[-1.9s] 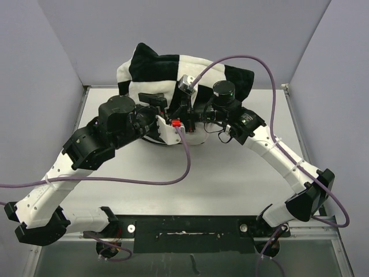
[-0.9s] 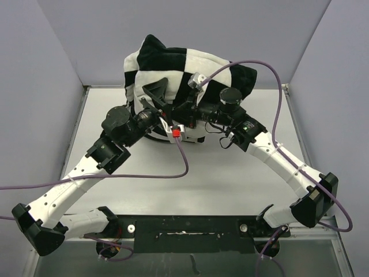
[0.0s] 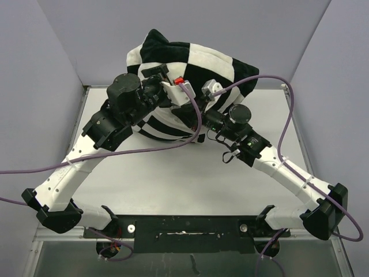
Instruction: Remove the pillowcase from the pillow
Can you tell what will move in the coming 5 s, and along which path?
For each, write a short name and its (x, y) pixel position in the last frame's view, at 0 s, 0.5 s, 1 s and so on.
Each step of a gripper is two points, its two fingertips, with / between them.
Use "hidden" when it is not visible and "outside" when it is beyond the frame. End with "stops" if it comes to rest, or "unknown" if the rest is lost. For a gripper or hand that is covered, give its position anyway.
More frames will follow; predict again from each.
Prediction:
black-and-white checkered pillowcase: (183, 84) (184, 81) (182, 91) (180, 103) (179, 107) (180, 105) (170, 111) (166, 112) (160, 109) (139, 104) (116, 111)
white pillow: (179, 88) (180, 86) (176, 95) (174, 109) (173, 114) (172, 113) (163, 118) (160, 119) (153, 117) (134, 113) (114, 120)
robot's left gripper: (165, 64)/(174, 82) (168, 63)/(176, 76) (163, 72)/(170, 82) (140, 62)/(148, 70) (160, 117)/(165, 138) (161, 99)/(166, 118) (152, 124)/(152, 126) (141, 125)/(142, 126) (134, 113)/(134, 114) (115, 96)/(122, 106) (124, 106)/(133, 129)
robot's right gripper: (172, 112)/(173, 111) (172, 109)/(173, 108) (178, 120)/(179, 119) (184, 148)/(185, 148) (172, 136)/(173, 135) (166, 145)/(166, 144) (185, 135)/(192, 125) (213, 128)/(223, 118) (191, 125)/(194, 120) (167, 90)/(168, 89) (137, 100)/(138, 99)

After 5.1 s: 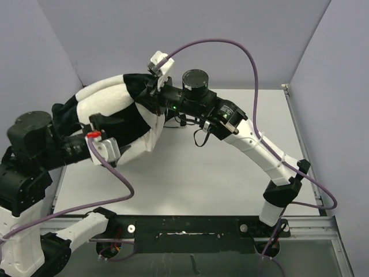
black-and-white checkered pillowcase: (113, 113) (105, 117) (105, 117) (109, 116) (111, 116) (109, 118) (107, 119) (106, 117) (106, 121) (107, 118) (118, 110)
white pillow: (111, 121) (104, 122) (104, 122) (107, 121) (107, 122) (106, 123) (104, 124) (104, 123) (104, 126) (105, 125) (114, 119)
robot's left gripper: (126, 118)/(133, 141) (134, 141)/(138, 168) (140, 138)/(142, 155) (139, 144)/(140, 145) (137, 146)/(137, 147) (135, 148)/(135, 149) (135, 149)/(135, 151) (134, 149)/(134, 150) (133, 154)/(133, 155) (133, 153)/(133, 154) (132, 150)/(132, 152)
robot's right gripper: (135, 97)/(136, 96) (125, 102)/(126, 100) (125, 103)/(126, 101) (171, 100)/(187, 85) (158, 108)/(169, 91) (143, 113)/(151, 99) (135, 110)/(139, 104) (140, 100)/(141, 99) (133, 105)/(141, 96) (141, 93)/(141, 92) (157, 81)/(158, 80)

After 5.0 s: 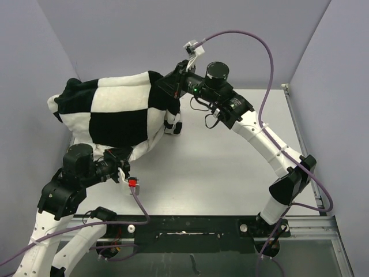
black-and-white checkered pillowcase: (118, 110) (127, 106) (138, 105) (145, 105) (144, 109) (124, 124) (123, 111) (126, 102) (125, 102) stops
white pillow: (114, 119) (122, 117) (131, 118) (137, 119) (136, 122) (121, 132) (119, 120) (124, 113) (122, 113) stops
robot's left gripper: (132, 150)/(132, 152) (131, 152)/(131, 153) (129, 158)/(129, 159) (128, 163)/(127, 164) (125, 164)/(124, 165) (125, 165)/(125, 166) (131, 154)/(131, 155) (133, 147)/(133, 149) (132, 148)/(132, 149) (130, 149)/(130, 151) (130, 150)/(129, 151)
robot's right gripper: (157, 81)/(158, 80) (175, 76)/(176, 76) (192, 80)/(193, 80) (202, 86)/(203, 86) (204, 89)/(205, 89) (246, 78)/(262, 81) (173, 106)/(188, 97) (167, 156)/(178, 131) (151, 157)/(156, 133) (151, 142)/(154, 125) (149, 146)/(152, 129)

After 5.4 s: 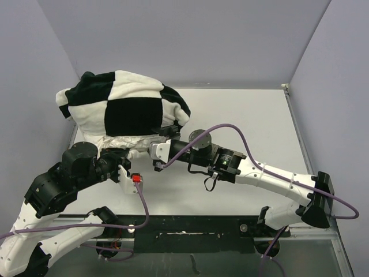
black-and-white checkered pillowcase: (123, 104) (116, 107) (125, 120) (129, 119) (128, 116) (126, 112) (126, 112) (123, 111) (116, 108) (117, 103) (126, 103)
white pillow: (121, 115) (114, 115) (122, 135) (126, 137) (125, 132) (124, 127) (123, 126) (120, 125) (115, 121) (117, 117) (126, 118)
robot's left gripper: (129, 149)/(129, 151) (127, 147)/(126, 154) (100, 107)/(116, 133) (127, 137)/(133, 160) (129, 133)/(129, 134) (127, 124)/(128, 125) (126, 124)/(127, 125) (124, 123)/(125, 125) (117, 110)/(121, 117) (118, 120)/(121, 126) (134, 120)/(136, 126)
robot's right gripper: (147, 150)/(150, 130) (138, 133)/(138, 131) (145, 148)/(145, 146) (150, 148)/(150, 146) (160, 150)/(165, 138) (160, 157)/(163, 139) (148, 153)/(147, 141) (141, 150)/(140, 140) (133, 133)/(134, 131) (139, 126)/(139, 124) (157, 127)/(158, 126)

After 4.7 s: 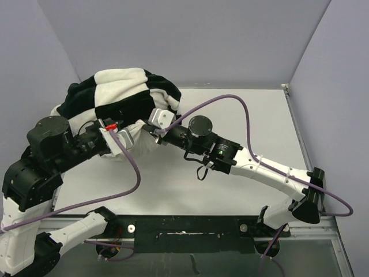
black-and-white checkered pillowcase: (118, 101) (131, 105) (131, 96) (140, 99) (149, 96) (156, 94) (160, 93) (169, 91) (171, 92) (169, 95) (167, 97)
white pillow: (118, 116) (131, 119) (133, 107) (141, 104) (149, 99) (156, 97) (158, 96) (167, 94) (169, 96) (166, 100) (164, 103)
robot's left gripper: (126, 121)/(128, 127) (140, 119)/(143, 128) (133, 97)/(138, 107) (133, 91)/(139, 102) (147, 76)/(152, 85) (148, 75)/(152, 84) (154, 73)/(158, 82) (164, 69)/(165, 72) (163, 65)/(167, 74) (157, 76)/(158, 78) (157, 83)/(158, 84)
robot's right gripper: (139, 123)/(140, 121) (163, 123)/(164, 121) (153, 105)/(154, 103) (155, 91)/(156, 90) (180, 100)/(181, 99) (167, 117)/(168, 116) (167, 118)/(168, 117) (173, 119)/(174, 118) (178, 127)/(179, 125) (167, 139)/(168, 137) (186, 137)/(187, 135)

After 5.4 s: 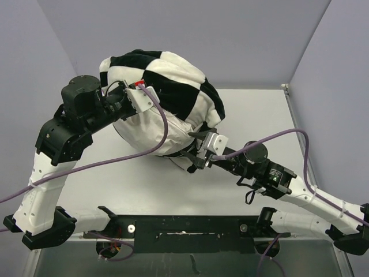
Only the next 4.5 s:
black-and-white checkered pillowcase: (166, 99) (167, 99) (167, 100) (169, 105) (170, 104) (172, 102) (175, 102) stops
white pillow: (162, 106) (163, 107) (163, 108) (164, 112) (165, 111) (168, 108) (170, 110) (172, 112) (171, 113) (169, 112)
robot's left gripper: (144, 91)/(144, 92) (145, 92)/(146, 94) (146, 93)/(146, 95) (150, 101)/(152, 105) (153, 94)/(159, 106) (170, 97)/(172, 100) (178, 79)/(179, 82) (167, 93)/(168, 96) (166, 92)/(167, 94) (164, 96)/(164, 99)
robot's right gripper: (181, 149)/(188, 133) (161, 134)/(169, 112) (148, 129)/(151, 116) (157, 132)/(158, 130) (158, 133)/(158, 132) (159, 129)/(160, 127) (168, 123)/(169, 122) (171, 141)/(172, 139) (168, 150)/(169, 148) (165, 164)/(166, 162)

